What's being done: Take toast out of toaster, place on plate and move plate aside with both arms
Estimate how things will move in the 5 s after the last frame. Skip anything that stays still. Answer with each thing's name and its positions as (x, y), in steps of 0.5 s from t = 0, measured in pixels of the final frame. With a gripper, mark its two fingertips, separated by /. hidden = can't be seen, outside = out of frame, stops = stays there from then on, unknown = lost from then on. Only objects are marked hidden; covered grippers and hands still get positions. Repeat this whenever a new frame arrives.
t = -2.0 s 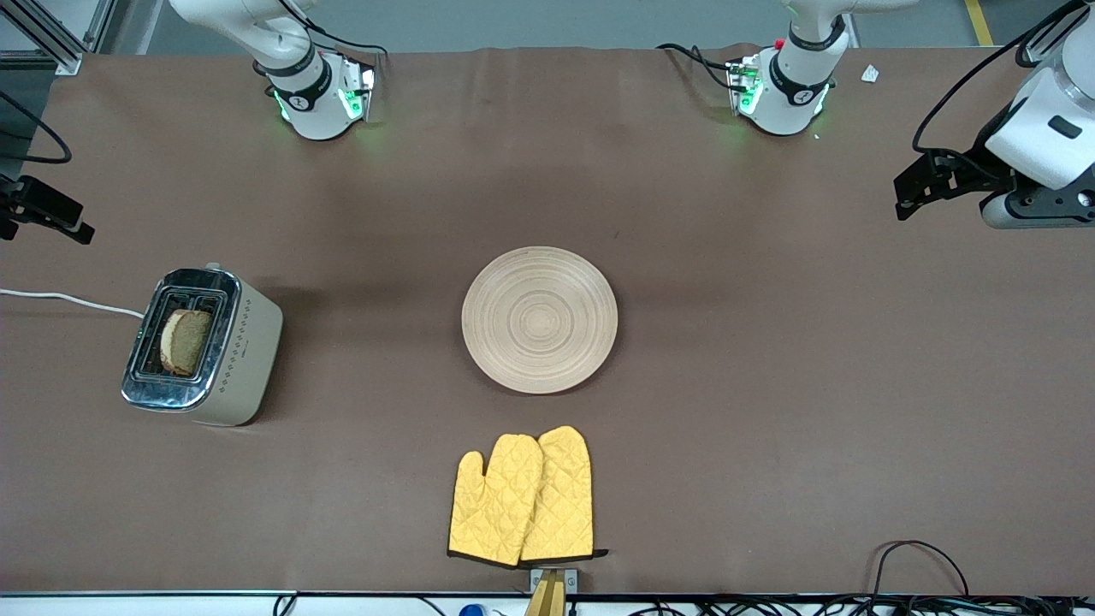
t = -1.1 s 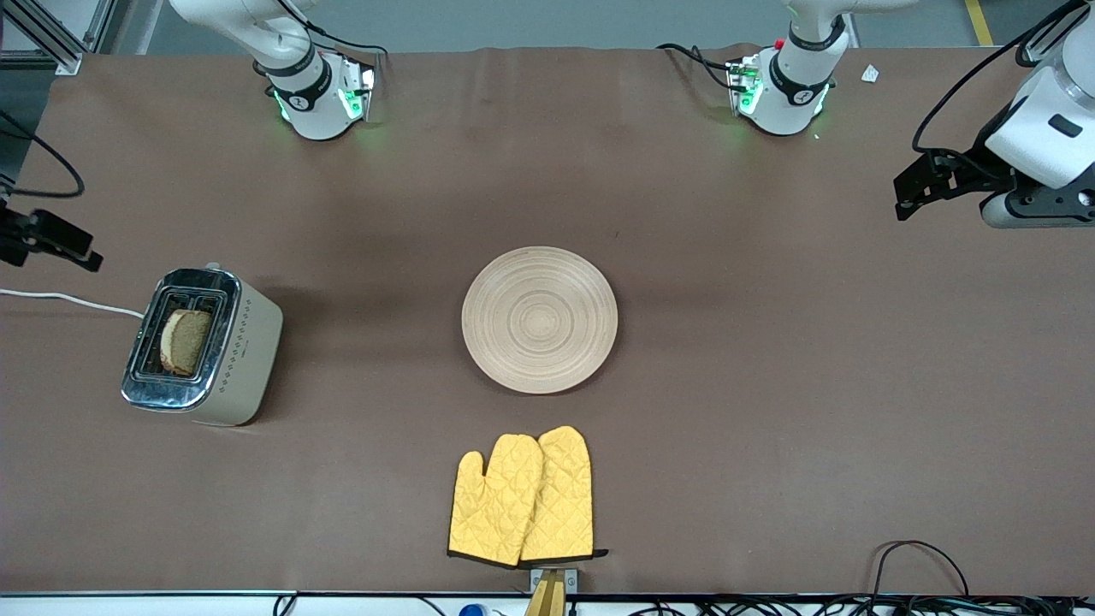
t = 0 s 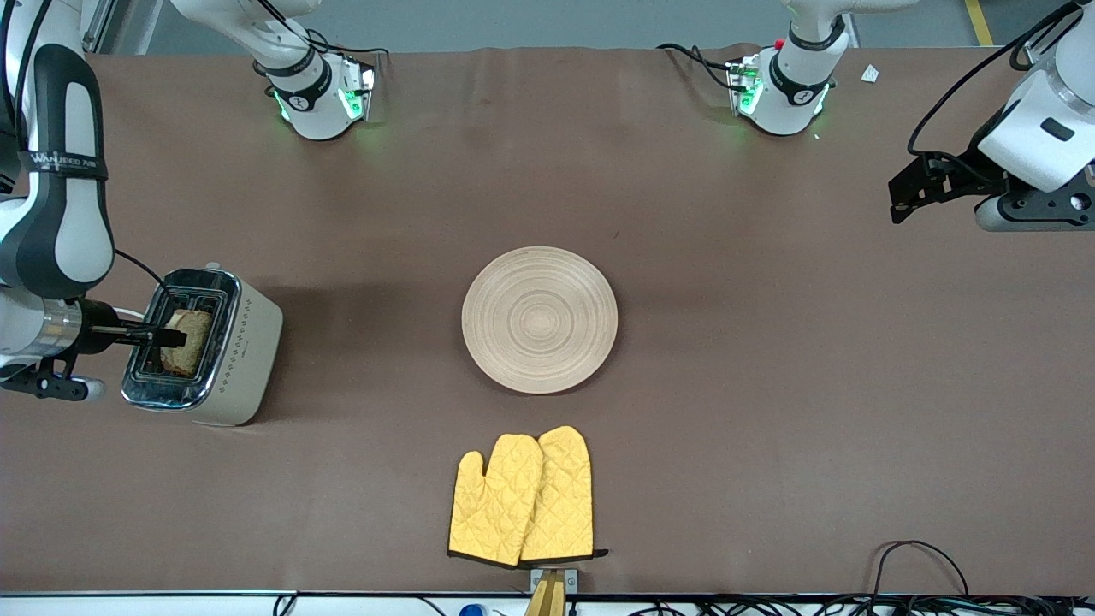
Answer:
slice of toast: (186, 342) (187, 342) (193, 331) (316, 316) (434, 332) (508, 318) stops
robot's left gripper: (897, 217)/(973, 217) (899, 217)/(976, 217) (899, 217)/(975, 217) (899, 217)/(976, 217) (901, 218)/(978, 217) (899, 221)/(975, 220) (884, 224)/(958, 225) (842, 240)/(907, 244) (781, 268)/(828, 270) (733, 284)/(764, 283) (687, 297)/(707, 302)
robot's right gripper: (143, 332)/(180, 339) (167, 333)/(175, 335) (170, 320)/(174, 320) (278, 301)/(283, 300) (416, 321)/(419, 321) (499, 304)/(502, 305) (484, 307)/(505, 310) (410, 327)/(454, 322) (290, 338)/(343, 336) (147, 324)/(206, 330) (61, 305)/(128, 312)

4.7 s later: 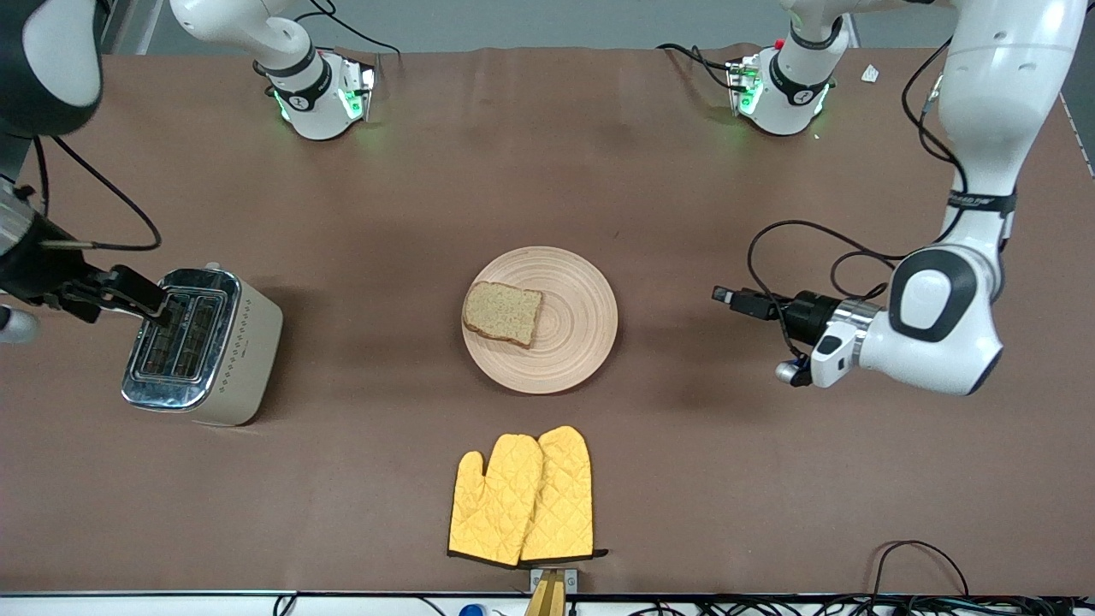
slice of toast: (503, 313) (503, 313) (503, 313) (503, 313) (503, 313) (503, 313) (503, 312) (507, 308) (527, 316) (546, 324) (661, 321)
round wooden plate: (539, 320) (539, 320) (539, 320) (539, 320) (539, 320) (539, 320) (539, 319) (543, 319) (561, 328) (579, 337) (695, 336)
robot's left gripper: (714, 291)/(739, 293) (672, 305)/(690, 311) (642, 314)/(655, 323) (624, 311)/(631, 323) (608, 314)/(614, 323) (605, 314)/(610, 321) (606, 316)/(609, 320) (607, 319)/(609, 321) (610, 325)/(612, 327) (646, 340)/(647, 342) (771, 338)/(772, 340)
robot's right gripper: (99, 317)/(165, 322) (55, 296)/(121, 304) (47, 290)/(115, 291) (34, 247)/(105, 244) (49, 244)/(119, 241) (33, 222)/(107, 220) (17, 221)/(93, 218) (22, 221)/(98, 217) (7, 221)/(84, 219) (4, 223)/(81, 221) (1, 234)/(79, 233)

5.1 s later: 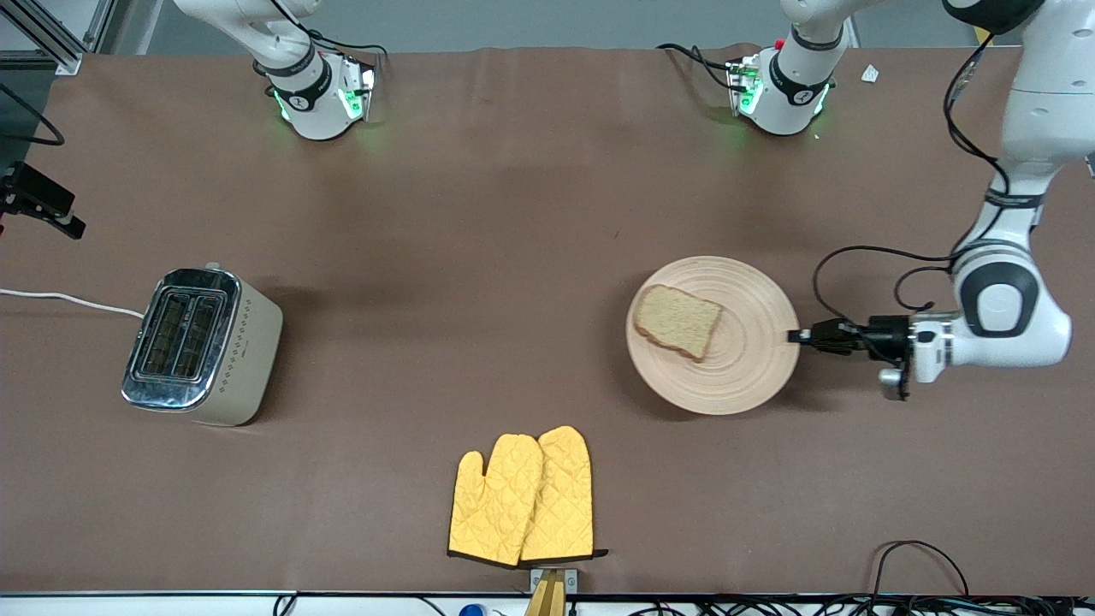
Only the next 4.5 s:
slice of toast: (678, 320) (738, 325) (755, 324) (770, 323) stops
round wooden plate: (712, 335) (772, 339) (788, 337) (802, 335) stops
robot's left gripper: (784, 338)/(785, 339) (844, 342)/(845, 343) (873, 336)/(873, 338) (885, 338)/(891, 350) (902, 344)/(909, 357) (910, 317)/(936, 326) (929, 280)/(980, 284) (946, 259)/(1013, 260) (936, 242)/(1014, 245) (930, 201)/(1012, 201)

